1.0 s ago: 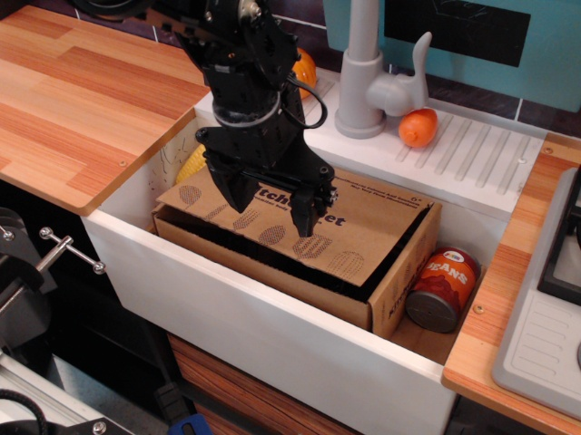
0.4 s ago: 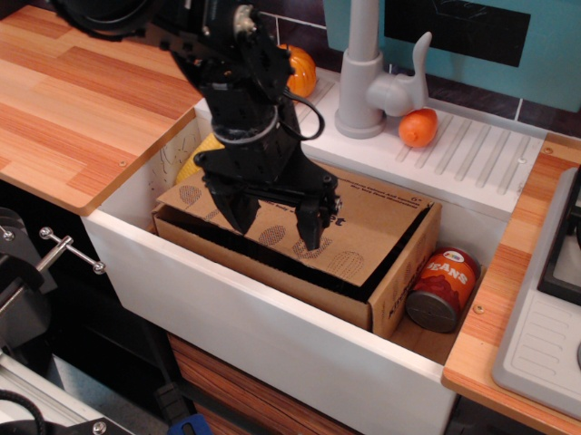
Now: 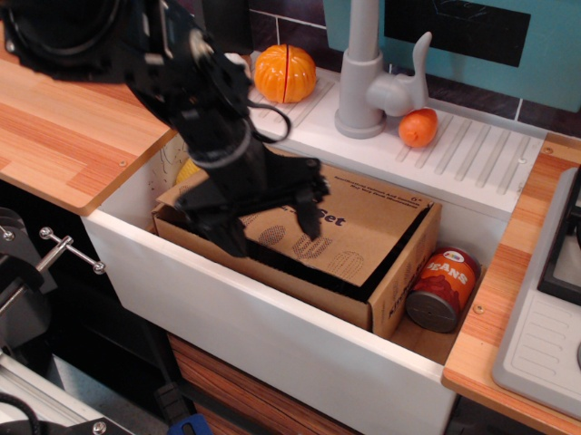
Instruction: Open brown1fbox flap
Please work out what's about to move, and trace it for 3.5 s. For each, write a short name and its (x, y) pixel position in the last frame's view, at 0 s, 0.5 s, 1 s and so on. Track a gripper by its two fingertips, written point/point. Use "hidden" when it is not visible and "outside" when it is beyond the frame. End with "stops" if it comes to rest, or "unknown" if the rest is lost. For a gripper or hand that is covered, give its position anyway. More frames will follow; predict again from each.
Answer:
brown cardboard box flap: (298, 207) (298, 209) (299, 201) (302, 191) (308, 161) (315, 132) (324, 117) (332, 108)
black robot gripper: (241, 256)/(313, 238) (248, 279)/(312, 258) (255, 272)/(318, 246) (261, 249)/(324, 221) (285, 198)/(340, 173) (308, 146)/(356, 124) (325, 116)/(372, 90) (336, 96)/(385, 65)

